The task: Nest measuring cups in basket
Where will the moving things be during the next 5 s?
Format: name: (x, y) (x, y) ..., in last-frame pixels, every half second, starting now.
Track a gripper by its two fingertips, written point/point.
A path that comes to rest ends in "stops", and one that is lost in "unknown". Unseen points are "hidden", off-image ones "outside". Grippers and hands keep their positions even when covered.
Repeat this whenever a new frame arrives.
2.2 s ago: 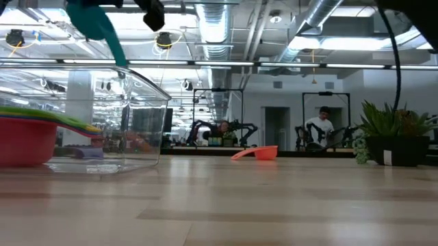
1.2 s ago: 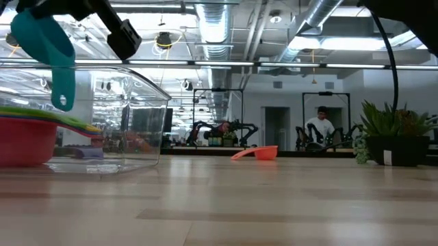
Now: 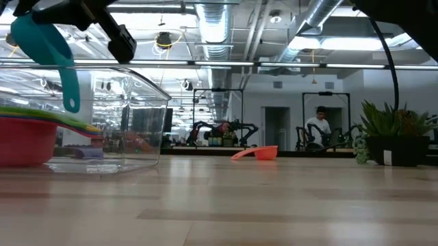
teal measuring cup: (45, 49) (47, 56) (54, 69) (49, 69) (38, 68) (29, 120) stops
robot's left gripper: outside outside outside outside outside outside outside outside outside outside (88, 12)/(86, 11)
robot's right gripper: (12, 7)/(19, 14) (13, 18)/(19, 24) (17, 30)/(23, 35) (20, 31)/(29, 40) (13, 24)/(27, 38) (6, 10)/(23, 27) (41, 66)/(55, 77) (72, 88)/(74, 89) (75, 84)/(75, 84) (105, 78)/(105, 78) outside

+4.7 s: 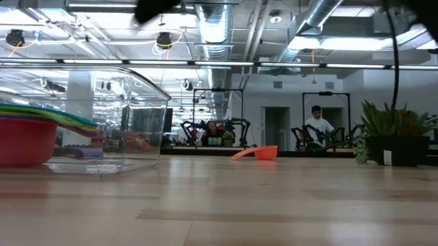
teal measuring cup: (29, 120) (29, 120) (29, 120) (29, 120) (24, 119) (20, 118) stops
yellow measuring cup: (27, 128) (27, 128) (27, 128) (27, 128) (23, 128) stops
green measuring cup: (27, 123) (27, 123) (27, 123) (27, 123) (24, 123) (20, 123) stops
robot's left gripper: outside (123, 29)/(123, 29) (96, 104)/(96, 104) (98, 116)/(98, 116) (91, 124)/(91, 124) (68, 123)/(68, 123) (77, 111)/(77, 111) (56, 50)/(56, 50) outside (37, 64)/(37, 64) (87, 75)/(87, 75)
robot's right gripper: (130, 22)/(130, 22) outside outside outside outside outside outside outside outside outside outside

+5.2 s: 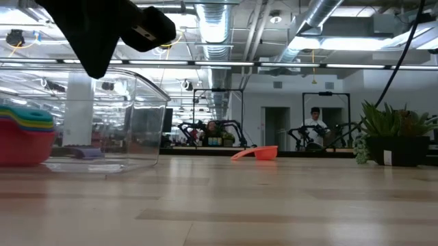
orange measuring cup: (261, 152) (261, 152) (261, 152) (261, 152) (261, 152) (258, 152) (243, 152) (240, 153) (189, 152) (169, 152) (166, 152)
robot's left gripper: (100, 78)/(100, 78) outside (97, 25)/(97, 25) (134, 50)/(134, 50) (144, 58)/(144, 58) (144, 58)/(144, 58) (144, 58)/(144, 58) (144, 58)/(144, 58) (144, 58)/(144, 58) (137, 62)/(137, 62) (123, 105)/(123, 105)
robot's right gripper: outside outside (246, 39)/(246, 40) (265, 94)/(265, 94) (257, 126)/(257, 126) (270, 140)/(270, 140) (253, 137)/(254, 137) (254, 139)/(255, 139) (231, 142)/(231, 142) (223, 112)/(223, 112) (260, 19)/(261, 20)

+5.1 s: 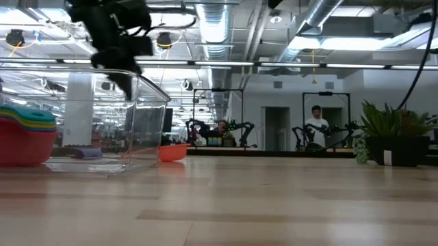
orange measuring cup: (166, 152) (166, 152) (166, 152) (166, 152) (172, 114) (167, 56) (132, 37) (82, 51) (31, 66) (24, 72) (17, 80)
robot's left gripper: (138, 102)/(138, 102) (159, 120)/(157, 120) (184, 128)/(173, 129) (186, 153)/(175, 155) (188, 132)/(188, 132) (166, 55)/(166, 54) (104, 49)/(104, 49) (44, 37)/(44, 37) (7, 64)/(7, 64) (3, 64)/(4, 64) outside
robot's right gripper: (267, 6)/(268, 7) outside outside outside outside outside outside outside outside outside outside

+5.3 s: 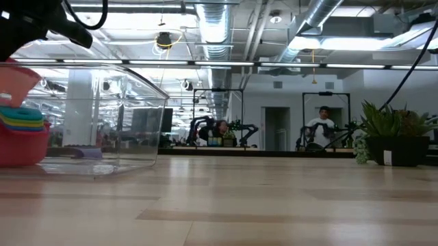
orange measuring cup: (12, 85) (18, 109) (22, 113) stops
purple measuring cup: (83, 152) (83, 152) (83, 152) (83, 152) (83, 152) (83, 152) (68, 147) (57, 150) (56, 152) (57, 152) (67, 147)
robot's left gripper: outside outside (116, 61)/(120, 62) (108, 100)/(110, 101) (100, 128)/(102, 129) (93, 140)/(93, 141) (93, 149)/(93, 150) (96, 149)/(97, 150) (75, 128)/(75, 129) (69, 135)/(61, 138) (61, 151)/(51, 155)
robot's right gripper: outside outside outside outside (318, 0)/(319, 1) (314, 5)/(315, 6) (315, 5)/(315, 6) (316, 6)/(317, 6) (316, 6)/(317, 6) (320, 2)/(320, 2) (320, 1)/(321, 2)

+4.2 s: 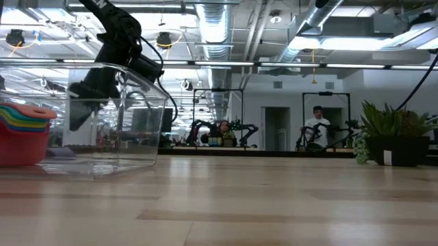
purple measuring cup: (56, 152) (57, 152) (74, 143) (95, 132) (108, 60) (50, 56) (29, 78) (25, 101) (25, 109) stops
robot's left gripper: (75, 128)/(72, 129) (66, 140)/(57, 143) (60, 153)/(50, 157) (78, 141)/(78, 141) (109, 67)/(109, 67) (48, 63)/(48, 63) (26, 89)/(26, 89) (22, 96)/(19, 95) (37, 82)/(33, 79) (30, 44)/(23, 36) outside
robot's right gripper: (316, 6)/(317, 6) (320, 1)/(321, 2) (320, 1)/(321, 2) (319, 1)/(320, 1) (318, 0)/(318, 1) (318, 1)/(318, 1) (318, 1)/(318, 1) (319, 1)/(319, 1) (321, 1)/(322, 2) outside outside

